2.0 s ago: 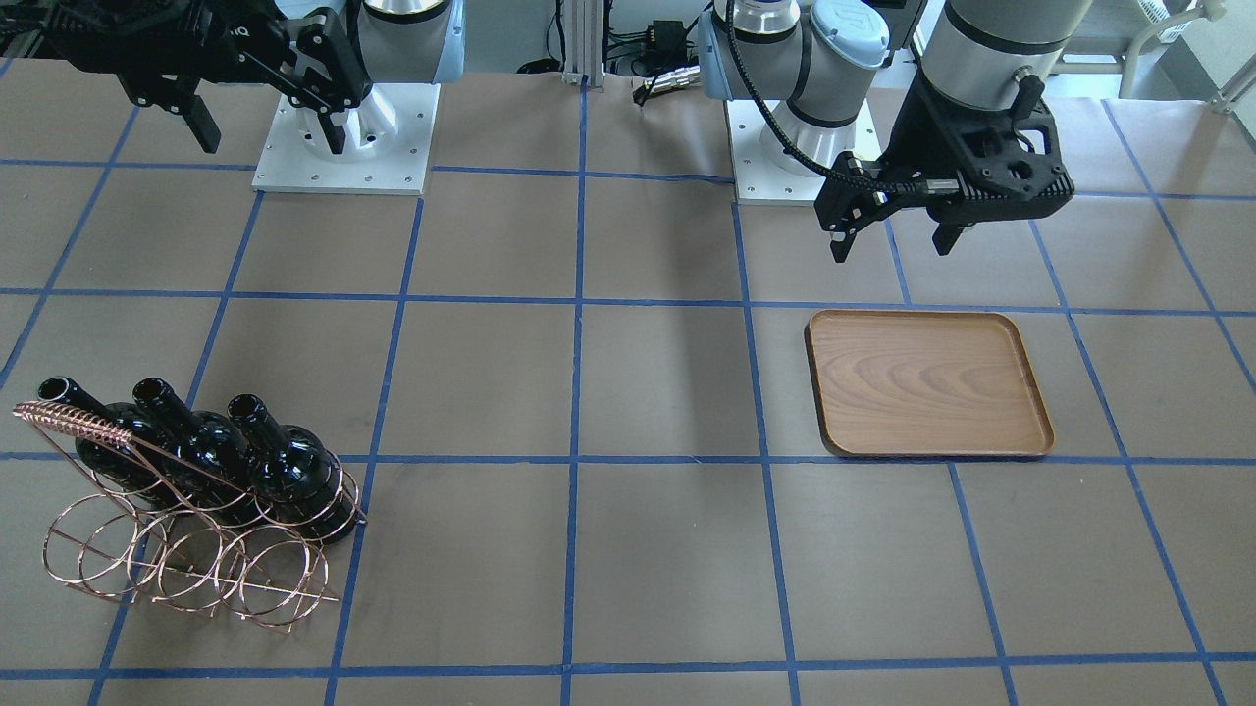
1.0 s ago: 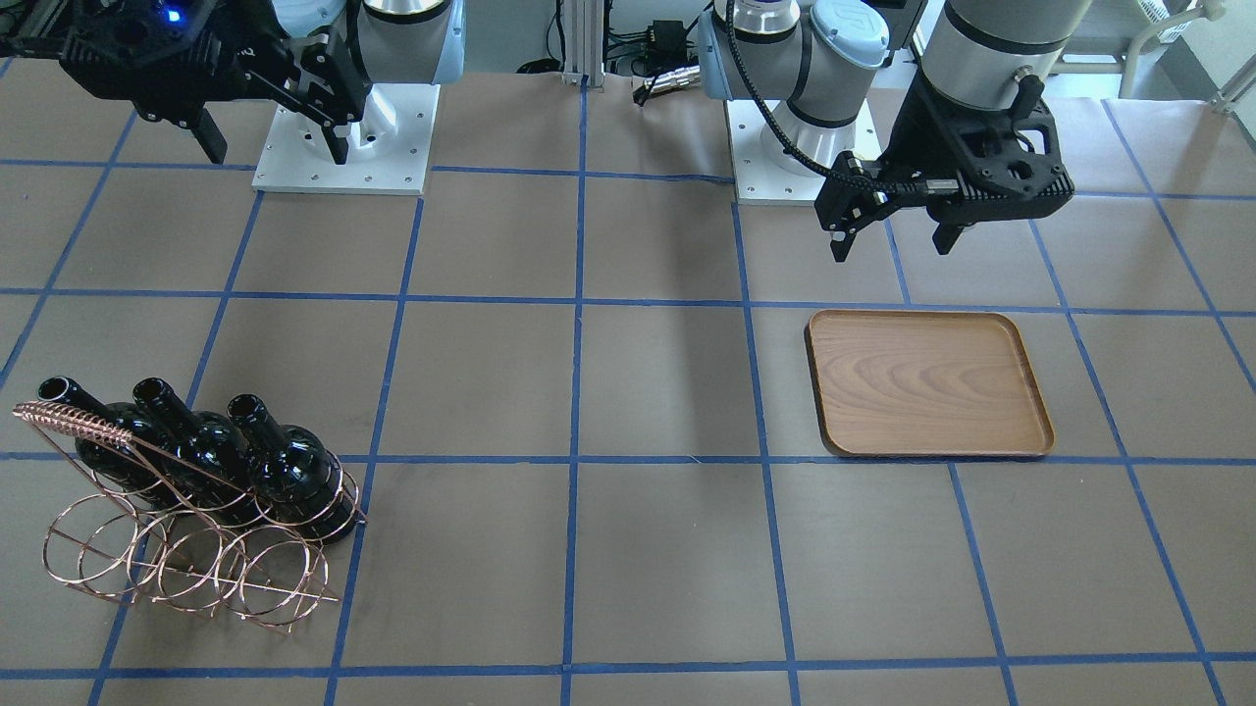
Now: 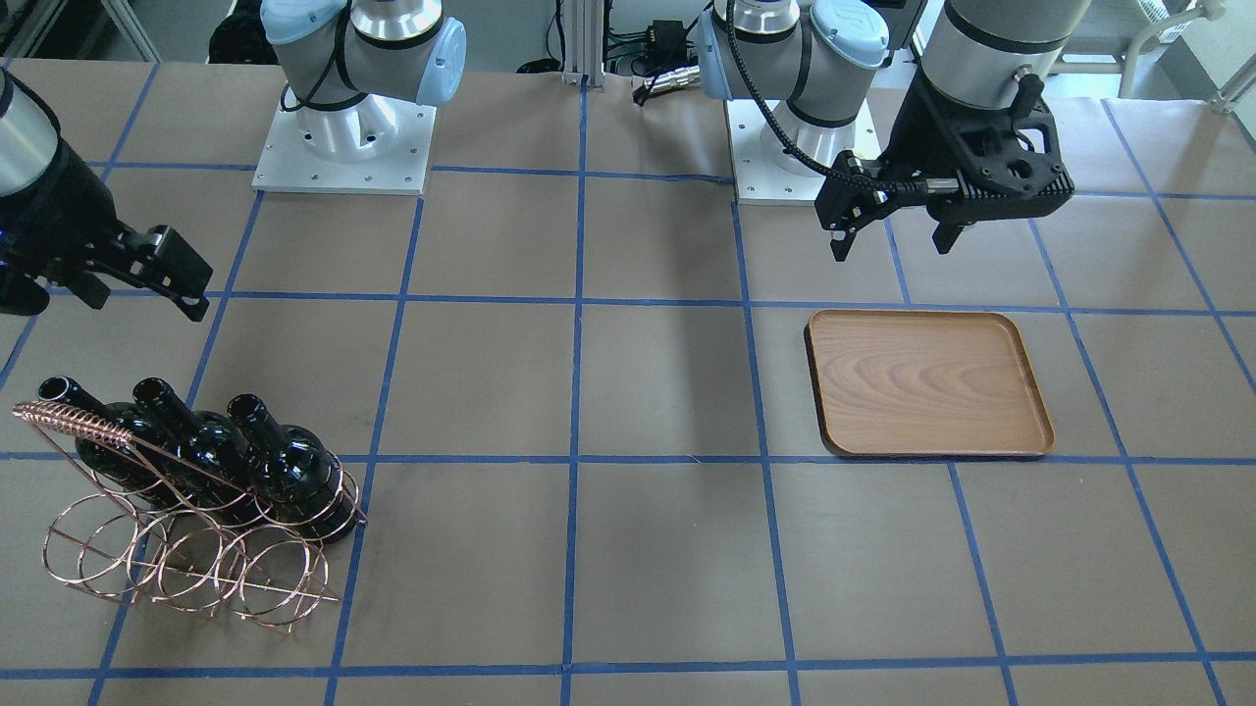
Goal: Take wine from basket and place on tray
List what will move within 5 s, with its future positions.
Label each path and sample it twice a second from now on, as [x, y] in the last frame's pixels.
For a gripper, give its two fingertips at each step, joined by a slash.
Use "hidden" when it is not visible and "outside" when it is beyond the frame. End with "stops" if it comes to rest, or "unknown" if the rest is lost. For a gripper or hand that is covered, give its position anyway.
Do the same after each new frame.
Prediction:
dark wine bottle: [204, 451] [204, 451] [204, 451] [199, 427] [187, 377] [175, 326] [380, 266] [519, 274] [624, 295] stops
robot's right gripper: [203, 304]/[110, 292] [211, 375]/[127, 363] [210, 404]/[153, 396] [198, 418]/[161, 413] [176, 407]/[142, 402] [143, 269]/[101, 265] [338, 170]/[300, 164] [620, 223]/[590, 219] [642, 243]/[615, 239] [639, 246]/[612, 242] [653, 244]/[594, 236]

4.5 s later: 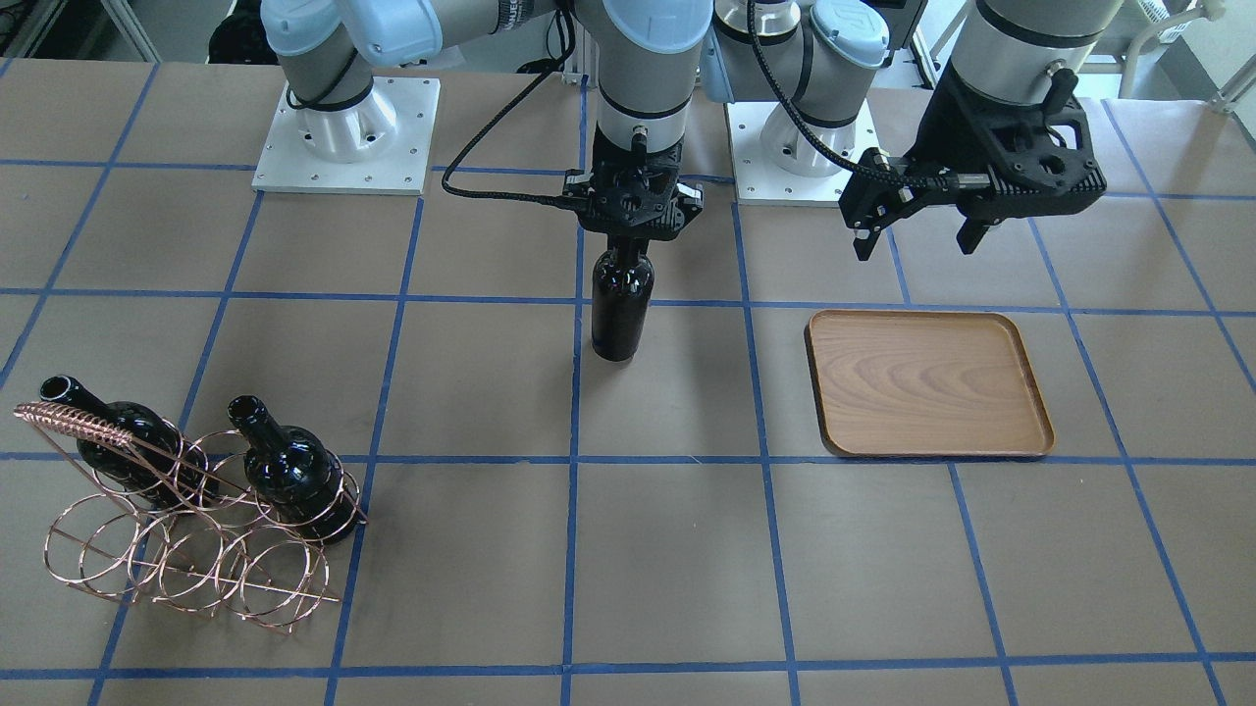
robot's left gripper: [959, 248]/[864, 255] [956, 250]/[861, 256] [959, 245]/[864, 252] [967, 239]/[870, 247] [884, 242]/[789, 244] [746, 225]/[654, 217] [671, 233]/[589, 217] [657, 252]/[586, 235] [638, 254]/[591, 243] [634, 252]/[593, 242] [629, 250]/[603, 244]
robot's right gripper: [639, 246]/[612, 242] [652, 244]/[594, 236] [599, 241]/[509, 232] [396, 158]/[287, 150] [359, 183]/[250, 182] [357, 191]/[248, 197] [335, 198]/[224, 200] [334, 198]/[223, 198] [344, 195]/[235, 194] stops

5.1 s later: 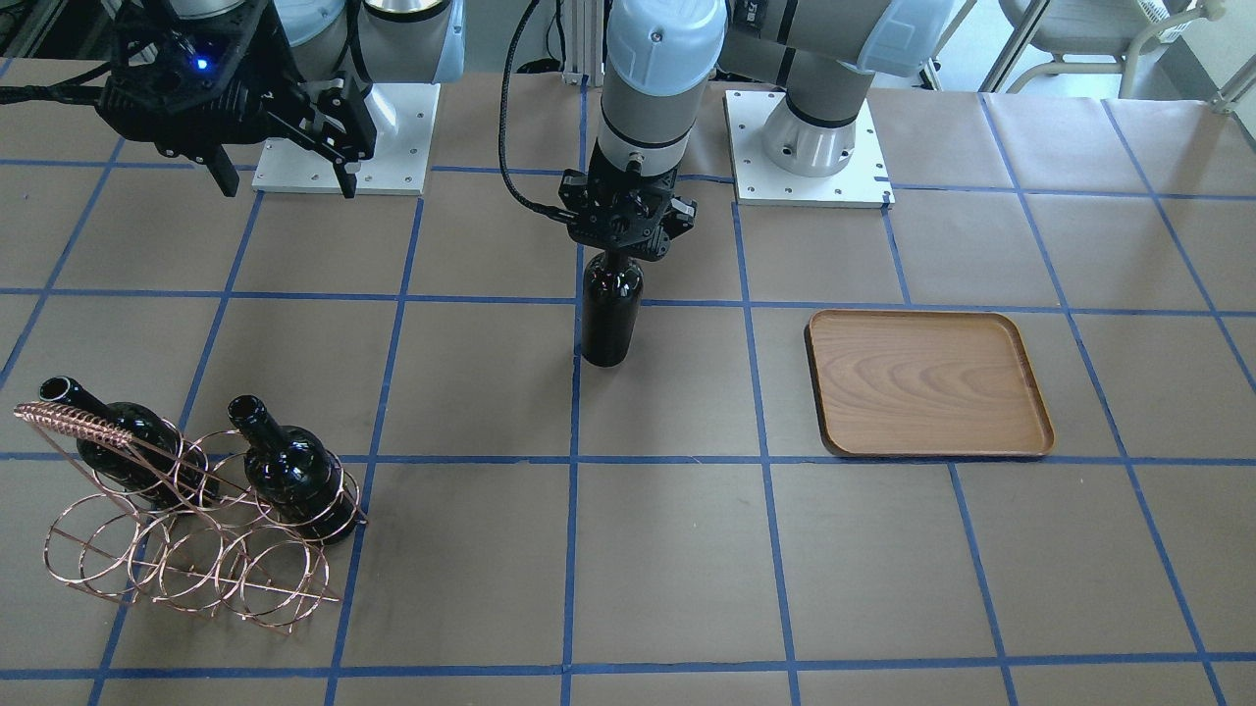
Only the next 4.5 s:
dark wine bottle: [610, 304] [756, 328] [901, 352] [976, 363] [973, 359] stops
robot's left gripper: [631, 250]/[605, 244] [725, 270]/[695, 267] [951, 300]/[918, 300] [1045, 300]/[1014, 299] [1031, 308]/[1004, 306] [1023, 310]/[996, 307] [1049, 308]/[1001, 303] [1110, 280]/[1021, 279] [1053, 249]/[953, 249] [943, 224]/[843, 220]

